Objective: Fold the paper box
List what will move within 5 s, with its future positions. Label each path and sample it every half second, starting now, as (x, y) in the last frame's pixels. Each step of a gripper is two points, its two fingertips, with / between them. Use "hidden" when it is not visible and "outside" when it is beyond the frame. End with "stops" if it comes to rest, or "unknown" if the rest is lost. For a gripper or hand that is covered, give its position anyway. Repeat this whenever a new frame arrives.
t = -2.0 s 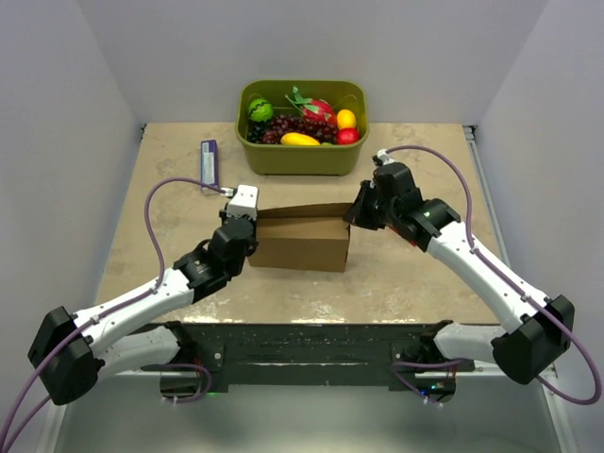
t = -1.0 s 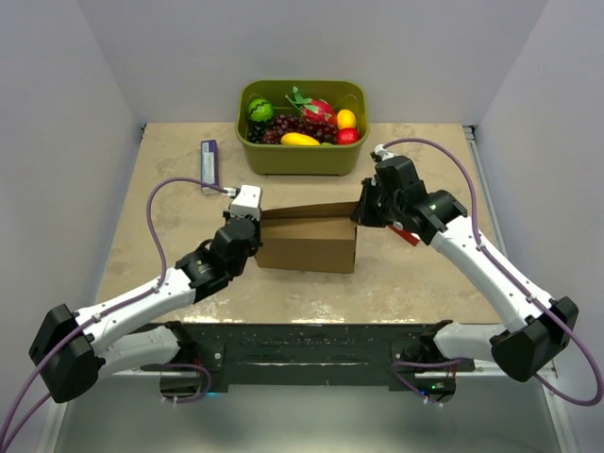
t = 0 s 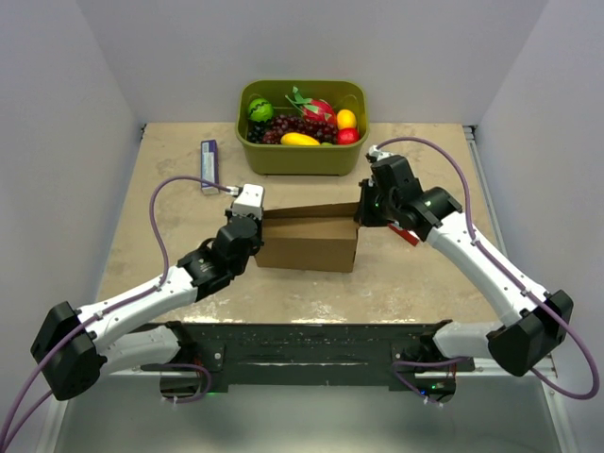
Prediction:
robot's left gripper: (253, 216)/(259, 217) (253, 215)/(259, 217) (253, 216)/(259, 217) (253, 216)/(259, 218) (254, 217)/(260, 219) (254, 220)/(262, 222) (249, 224)/(275, 234) (248, 222)/(266, 228) (252, 222)/(255, 223) stops
robot's right gripper: (356, 217)/(357, 217) (353, 222)/(354, 222) (354, 226)/(355, 226) (354, 227)/(355, 227) (358, 228)/(359, 229) stops

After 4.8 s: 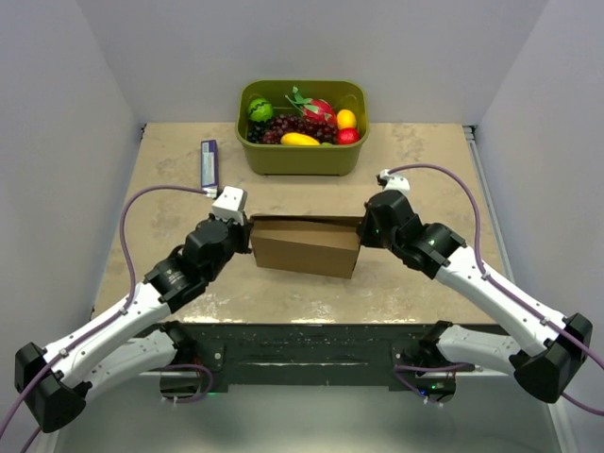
brown cardboard box: (306, 245) (310, 246) (309, 244) (304, 237) (299, 229) (295, 225) (295, 225) (296, 224) (297, 224) (299, 224) (303, 228)
robot's left gripper: (253, 223)/(253, 223) (255, 223)/(255, 223) (255, 222)/(255, 222) (238, 207)/(238, 207) (240, 207)/(240, 207) (240, 207)/(240, 207) (240, 207)/(240, 207) (241, 207)/(241, 207) (241, 207)/(241, 207) (244, 207)/(244, 207) (247, 207)/(247, 207)
robot's right gripper: (359, 230)/(361, 230) (363, 233)/(365, 233) (360, 229)/(361, 229) (340, 204)/(342, 204) (333, 200)/(349, 198) (341, 201)/(357, 199) (343, 204)/(353, 203) (346, 208)/(350, 208) (348, 207)/(349, 207) (351, 208)/(352, 208) (355, 214)/(364, 214)

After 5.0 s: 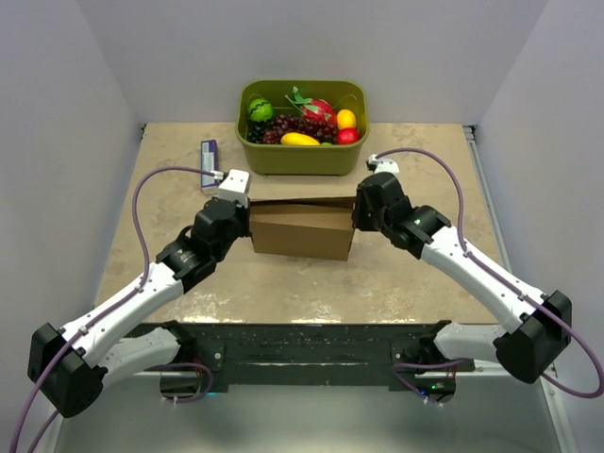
brown cardboard box: (303, 227) (303, 228) (303, 228) (304, 230) (305, 232) (305, 232) (302, 230) (296, 226) (289, 222) stops
robot's left gripper: (247, 207)/(247, 207) (247, 207)/(247, 207) (247, 207)/(247, 207) (248, 208)/(248, 208) (250, 208)/(250, 208) (249, 208)/(249, 208) (249, 209)/(249, 209) (249, 209)/(249, 209) (238, 203)/(238, 203) (233, 195)/(233, 195) (234, 196)/(234, 196)
robot's right gripper: (355, 214)/(363, 214) (353, 200)/(368, 200) (358, 205)/(365, 204) (359, 206)/(360, 206) (362, 211)/(363, 211) (362, 211)/(364, 211) (363, 212)/(364, 212) (363, 213)/(364, 213) (343, 197)/(344, 197) (318, 196)/(340, 193) (326, 214)/(346, 212)

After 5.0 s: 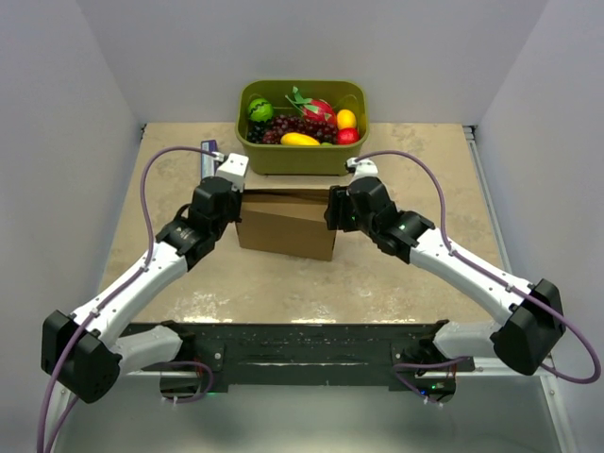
robot's left gripper: (234, 196)/(234, 196) (234, 198)/(234, 198) (228, 202)/(244, 206) (235, 208)/(242, 210) (238, 207)/(238, 207) stops
robot's right gripper: (326, 214)/(346, 212) (337, 210)/(341, 210) (342, 209)/(343, 208) (342, 209)/(343, 208) (346, 211)/(347, 211) (346, 213)/(347, 213) (342, 214)/(343, 214) stops

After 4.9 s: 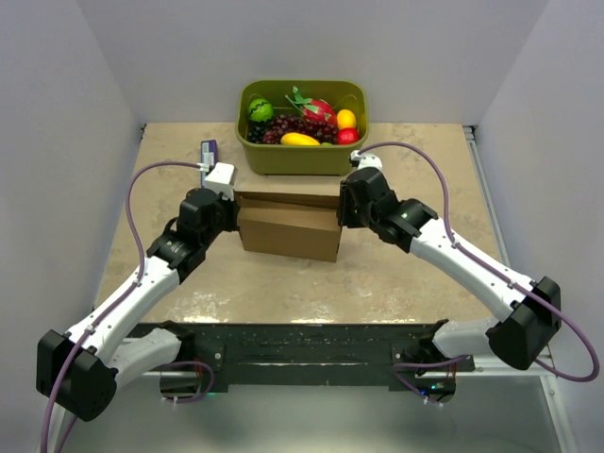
robot's right gripper: (338, 212)/(348, 212) (346, 208)/(347, 208) (347, 210)/(348, 210) (344, 208)/(345, 208) (345, 209)/(346, 209) (347, 211)/(348, 211) (348, 213)/(349, 213) (349, 216)/(350, 216) (349, 220)/(350, 220) (351, 221)/(352, 221) (351, 225)/(352, 225)

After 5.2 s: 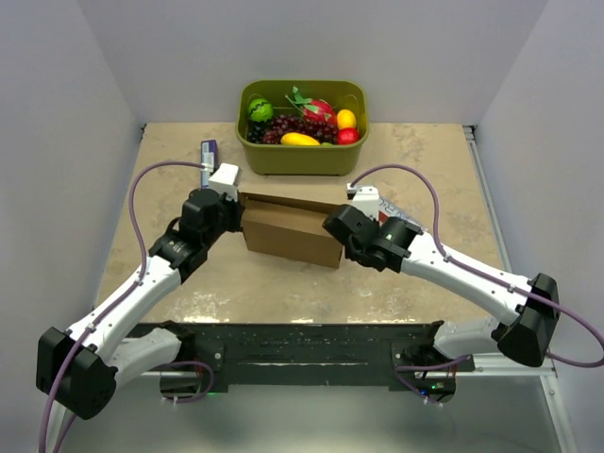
robot's right gripper: (354, 244)/(363, 243) (356, 236)/(383, 240) (337, 224)/(362, 227) (343, 224)/(357, 225) (343, 221)/(353, 222) (347, 216)/(349, 216) (343, 215)/(354, 216) (344, 210)/(363, 212) (349, 215)/(350, 215) stops

